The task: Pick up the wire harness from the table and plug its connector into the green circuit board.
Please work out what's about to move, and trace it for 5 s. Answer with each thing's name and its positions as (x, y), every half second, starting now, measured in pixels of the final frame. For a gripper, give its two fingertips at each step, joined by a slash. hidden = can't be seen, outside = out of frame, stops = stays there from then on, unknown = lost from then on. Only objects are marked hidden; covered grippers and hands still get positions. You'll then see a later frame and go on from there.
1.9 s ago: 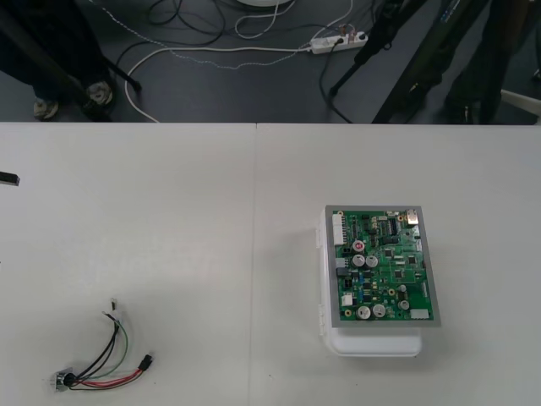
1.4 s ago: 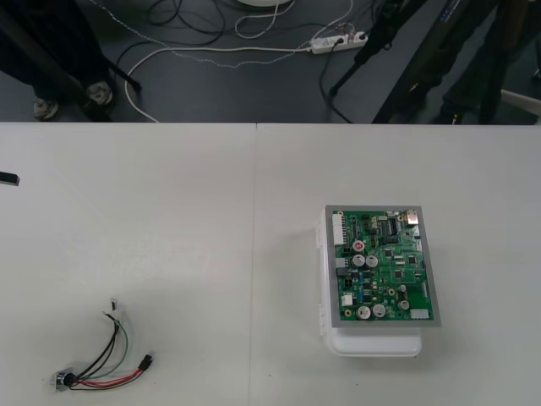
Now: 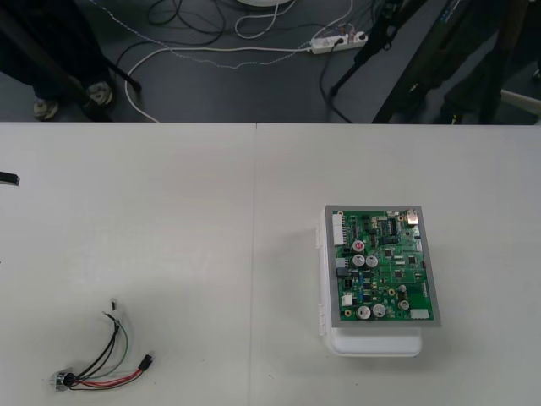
robot's left gripper: outside/(12, 188) outside/(13, 206) outside/(5, 229) outside outside outside outside outside/(14, 333) (19, 402)/(33, 340) outside/(45, 353) outside/(50, 357)
robot's right gripper: outside outside outside outside outside outside outside/(532, 188) (526, 263)/(515, 194) (507, 256)/(495, 192) (495, 255)/(486, 189) (483, 263)/(470, 196)

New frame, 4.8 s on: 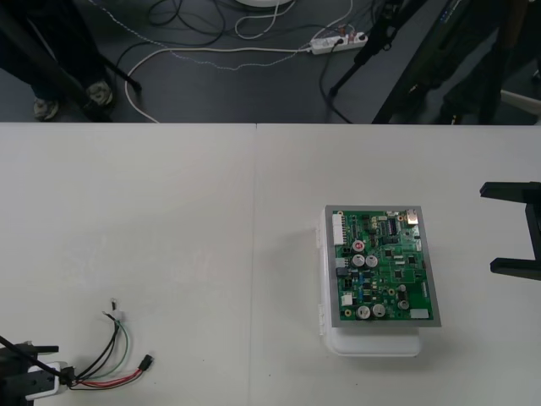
wire harness: (103, 355) (103, 355) (103, 355) (103, 355) (104, 354) (106, 353) (109, 351) (109, 342) (90, 324) (70, 312) (71, 280)
robot's left gripper: outside/(46, 357) outside/(56, 353) outside/(67, 351) (55, 404)/(63, 350) outside/(65, 354) (63, 387)/(66, 368) (68, 386)/(70, 366) (70, 375)/(71, 356) (47, 346)/(47, 326) (26, 340)/(29, 319) (21, 321)/(25, 298)
robot's right gripper: (490, 256)/(481, 190) (473, 274)/(459, 203) (466, 291)/(449, 215) (479, 279)/(464, 201) (479, 268)/(470, 189) (476, 270)/(467, 193) (477, 278)/(467, 199) (486, 289)/(473, 205) (490, 290)/(475, 206) (491, 288)/(477, 205) (495, 284)/(477, 205)

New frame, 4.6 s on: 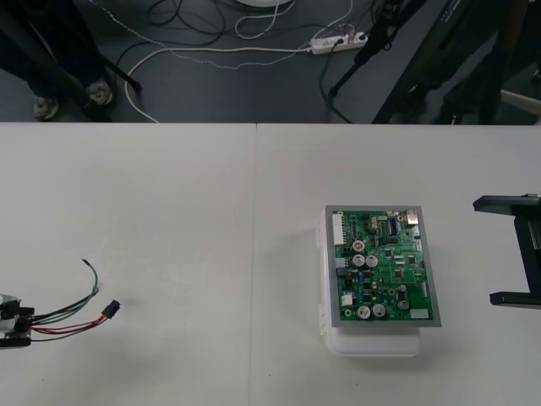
wire harness: (65, 311) (73, 273) (80, 234) (108, 217) (147, 213) (176, 238) (205, 262) (212, 272) (221, 285) stops
robot's left gripper: (19, 341)/(22, 319) (24, 310)/(26, 287) (48, 271)/(48, 247) (83, 253)/(84, 228) (119, 263)/(123, 239) (146, 299)/(156, 275) (163, 340)/(179, 315) (158, 348)/(178, 328) (166, 369)/(188, 348) stops
robot's right gripper: (492, 287)/(477, 205) (495, 284)/(478, 205) (495, 283)/(478, 205) (495, 283)/(478, 205) (495, 283)/(478, 205) (495, 283)/(478, 205) (495, 283)/(478, 204) (496, 282)/(478, 204) (496, 282)/(478, 204) (496, 282)/(478, 203) (496, 261)/(481, 186)

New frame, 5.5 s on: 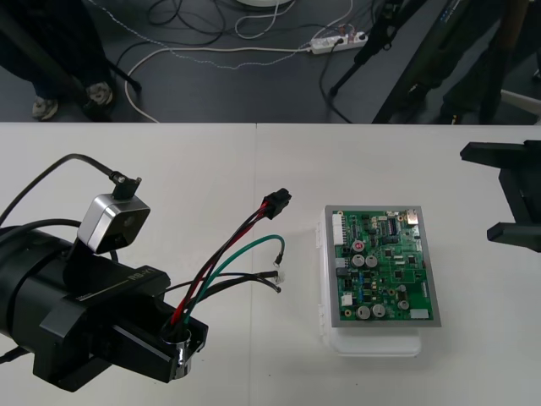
robot's right gripper: (491, 224)/(467, 152) (441, 214)/(410, 151) (410, 220)/(375, 155) (386, 217)/(348, 150) (367, 232)/(324, 162) (366, 257)/(311, 177) (340, 244)/(290, 161) (338, 229)/(282, 150) (327, 237)/(268, 153) (326, 237)/(263, 157) (319, 233)/(273, 175)

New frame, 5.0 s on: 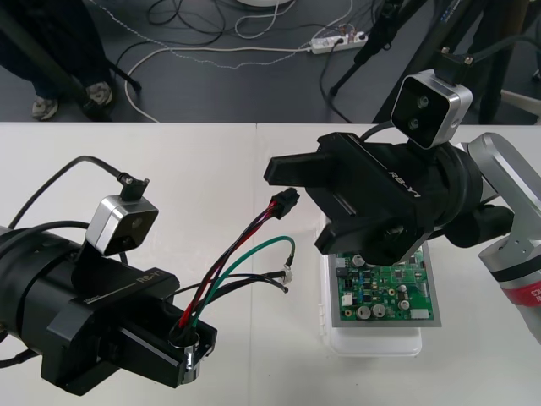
wire harness: (234, 286) (236, 287) (236, 284) (241, 278) (244, 272) (251, 255) (315, 238) (331, 219) (326, 210) (321, 214) (318, 218)
robot's left gripper: (177, 375)/(201, 353) (177, 375)/(202, 353) (177, 375)/(202, 353) (150, 399)/(221, 336) (150, 387)/(217, 325) (144, 346)/(198, 289) (130, 309)/(174, 257) (132, 287)/(165, 239) (131, 232)/(159, 191) (148, 203)/(171, 158) (177, 198)/(191, 141)
robot's right gripper: (319, 233)/(273, 175) (298, 202)/(292, 195) (298, 202)/(292, 195) (298, 202)/(292, 195) (314, 203)/(308, 196) (343, 210)/(336, 203) (375, 193)/(369, 187) (387, 179)/(382, 173) (366, 169)/(364, 163) (353, 186)/(352, 180) (345, 188)/(344, 181)

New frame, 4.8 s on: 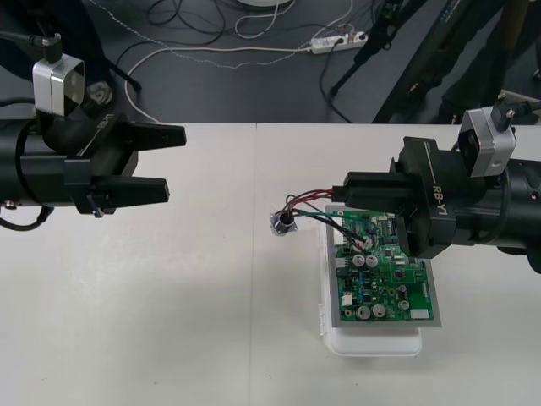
wire harness: (320, 218) (314, 218) (308, 216) (304, 215) (301, 218) stops
robot's left gripper: (165, 192)/(182, 143) (192, 205)/(206, 146) (220, 213)/(233, 155) (254, 231)/(266, 168) (276, 240)/(287, 173) (282, 246)/(293, 178) (293, 250)/(304, 183) (295, 240)/(304, 177) (299, 210)/(301, 196) (300, 202)/(301, 201) (301, 202)/(301, 200)
robot's right gripper: (345, 190)/(345, 183) (338, 191)/(338, 184) (331, 186)/(331, 179) (325, 188)/(325, 181) (321, 192)/(321, 185) (321, 194)/(321, 187) (321, 195)/(321, 187) (321, 195)/(321, 187) (321, 195)/(321, 187) (322, 193)/(322, 186) (325, 210)/(325, 165)

